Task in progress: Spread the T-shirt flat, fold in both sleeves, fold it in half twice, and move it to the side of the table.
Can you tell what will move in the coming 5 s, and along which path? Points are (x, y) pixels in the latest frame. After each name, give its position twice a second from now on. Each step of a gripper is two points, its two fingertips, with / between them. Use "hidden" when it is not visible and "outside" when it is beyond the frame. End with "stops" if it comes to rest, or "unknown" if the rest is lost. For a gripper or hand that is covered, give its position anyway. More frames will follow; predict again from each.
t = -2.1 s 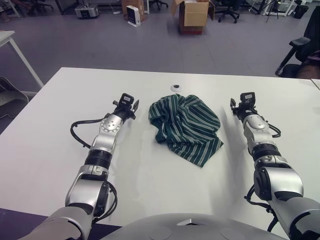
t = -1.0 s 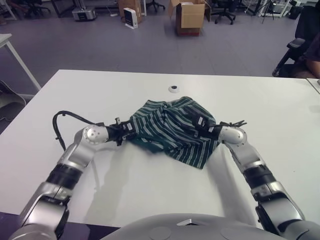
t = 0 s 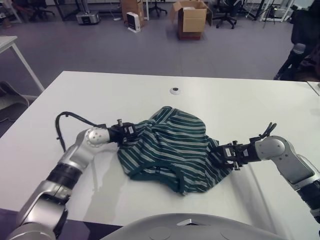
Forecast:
green striped T-shirt: (173, 152) (175, 173) (177, 173) (183, 171) (178, 170) (170, 170) (166, 173) (164, 177) (162, 178) (162, 178) (161, 173)
left gripper: (145, 127)/(146, 130) (142, 164)/(141, 168) (141, 172)/(140, 177) (143, 173)/(142, 177) (145, 137)/(145, 140) (140, 105)/(144, 110) (154, 126)/(156, 133) (165, 146)/(164, 154) (163, 145)/(162, 155) (161, 143)/(161, 153) (161, 135)/(161, 143)
right gripper: (210, 151)/(210, 163) (189, 109)/(187, 120) (170, 114)/(169, 119) (198, 96)/(192, 104) (191, 130)/(190, 141) (195, 139)/(195, 150) (195, 129)/(193, 139) (175, 144)/(176, 154) (169, 148)/(169, 157) (173, 140)/(172, 145) (185, 123)/(185, 126)

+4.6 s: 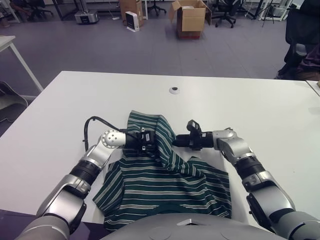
green striped T-shirt: (162, 178) (161, 172) (159, 167) (158, 162) (161, 159) (167, 155) (183, 145) (187, 143) stops
left gripper: (161, 143)/(161, 153) (161, 133)/(161, 141) (155, 120)/(157, 127) (142, 106)/(147, 114) (139, 115)/(142, 123) (129, 127)/(133, 137) (118, 142)/(124, 145) (125, 147)/(129, 148) (129, 141)/(132, 142) (143, 144)/(145, 145) (154, 154)/(156, 156)
right gripper: (174, 139)/(173, 143) (188, 119)/(188, 122) (190, 114)/(189, 120) (181, 134)/(181, 147) (192, 131)/(190, 142) (197, 109)/(192, 115) (233, 89)/(224, 92) (246, 87)/(232, 89) (251, 125)/(243, 125) (248, 151)/(245, 151) (241, 151)/(238, 152)

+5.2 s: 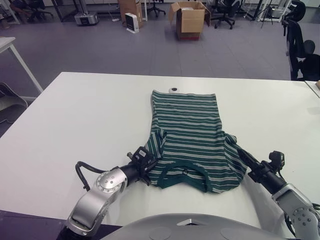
green striped T-shirt: (189, 143) (189, 143) (189, 143) (188, 143) (185, 143) (185, 143) (185, 143) (182, 148) (180, 147) (177, 142) (177, 142)
left gripper: (157, 157)/(158, 160) (149, 140)/(159, 149) (149, 141)/(159, 150) (149, 143)/(159, 152) (143, 145)/(151, 165) (140, 154)/(140, 181) (141, 160)/(140, 177) (141, 174)/(140, 179) (140, 140)/(140, 143) (138, 119)/(139, 122) (120, 103)/(126, 106)
right gripper: (241, 149)/(238, 151) (250, 155)/(246, 155) (241, 152)/(238, 153) (232, 149)/(230, 151) (207, 148)/(204, 151) (225, 171)/(229, 190) (223, 171)/(227, 188) (226, 179)/(227, 185) (220, 135)/(221, 139) (196, 120)/(197, 125) (175, 139)/(175, 150)

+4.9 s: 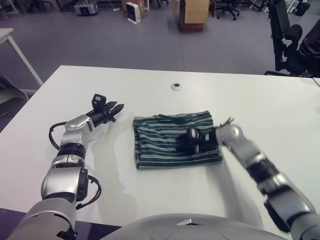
green striped T-shirt: (177, 141) (179, 146) (181, 151) (181, 151) (182, 150) (176, 166) (172, 158) (169, 148) (143, 134) (106, 114) (105, 114)
left gripper: (118, 102)/(124, 104) (128, 108)/(135, 113) (140, 122)/(145, 134) (154, 162)/(150, 185) (157, 166)/(155, 176) (148, 193)/(148, 198) (147, 162)/(147, 168) (153, 133)/(154, 141) (138, 123)/(143, 132) (99, 101)/(111, 105) (93, 86)/(107, 89)
right gripper: (176, 139)/(176, 149) (173, 141)/(173, 153) (179, 148)/(180, 162) (206, 172)/(211, 194) (203, 177)/(206, 190) (214, 191)/(215, 197) (202, 155)/(202, 160) (192, 123)/(190, 131) (209, 111)/(201, 118) (242, 97)/(228, 99) (249, 104)/(234, 103)

